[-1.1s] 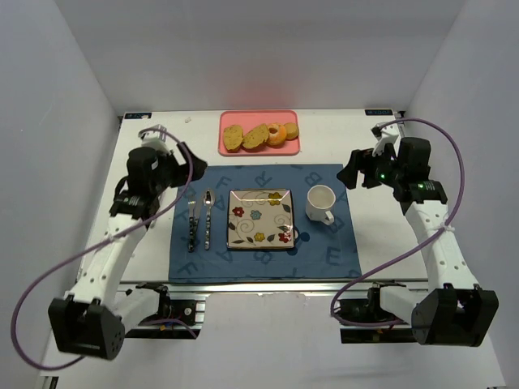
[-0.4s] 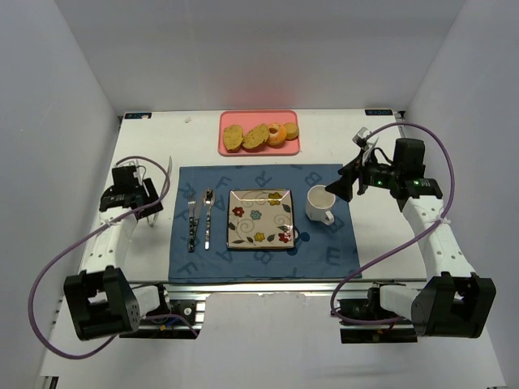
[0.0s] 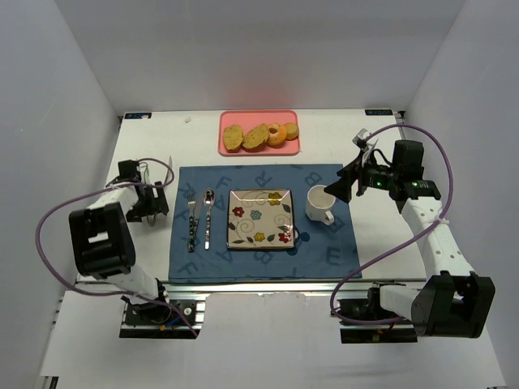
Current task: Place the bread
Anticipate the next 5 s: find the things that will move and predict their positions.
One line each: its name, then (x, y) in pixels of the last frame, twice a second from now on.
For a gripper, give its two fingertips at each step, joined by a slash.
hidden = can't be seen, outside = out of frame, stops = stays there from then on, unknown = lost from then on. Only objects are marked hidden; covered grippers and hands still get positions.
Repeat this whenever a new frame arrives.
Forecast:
metal tongs: (155, 190) (150, 186) (169, 176) (208, 144) (230, 135) (231, 140) (229, 144) (228, 151) (227, 169) (241, 209) (250, 189)
bread slice: (233, 138) (233, 138) (233, 138) (233, 138) (233, 138) hidden (236, 136) (238, 141) (246, 156) (262, 204) (266, 211)
robot's left gripper: (142, 220)/(164, 213) (149, 199)/(161, 196) (159, 182)/(163, 180) (203, 153)/(213, 150) (223, 143)/(234, 141) (225, 147)/(236, 148) (223, 151)/(233, 153) (226, 150)/(231, 150) (223, 175)/(227, 176) (234, 222)/(241, 224) (234, 203)/(244, 207)

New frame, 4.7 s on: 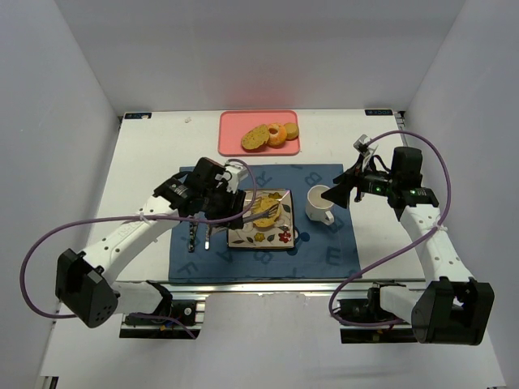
metal tongs: (246, 217) (253, 169) (264, 148) (268, 145) (267, 153) (268, 146) (267, 131) (251, 146) (236, 195) (234, 216) (217, 201)
bread slice: (255, 137) (255, 137) hidden hidden hidden hidden (268, 139) stops
orange bagel: (275, 135) (275, 135) (275, 135) (276, 135) (277, 135) (278, 131) (276, 116) (268, 129) (257, 180) (252, 207) (252, 207)
robot's left gripper: (231, 221)/(243, 226) (247, 175)/(256, 179) (260, 145)/(272, 151) (259, 148)/(270, 153) (259, 158)/(267, 162) (262, 156)/(267, 158) (261, 137)/(267, 139) (253, 137)/(259, 138) (225, 209)/(231, 210) (224, 225)/(233, 227) (222, 209)/(225, 210)

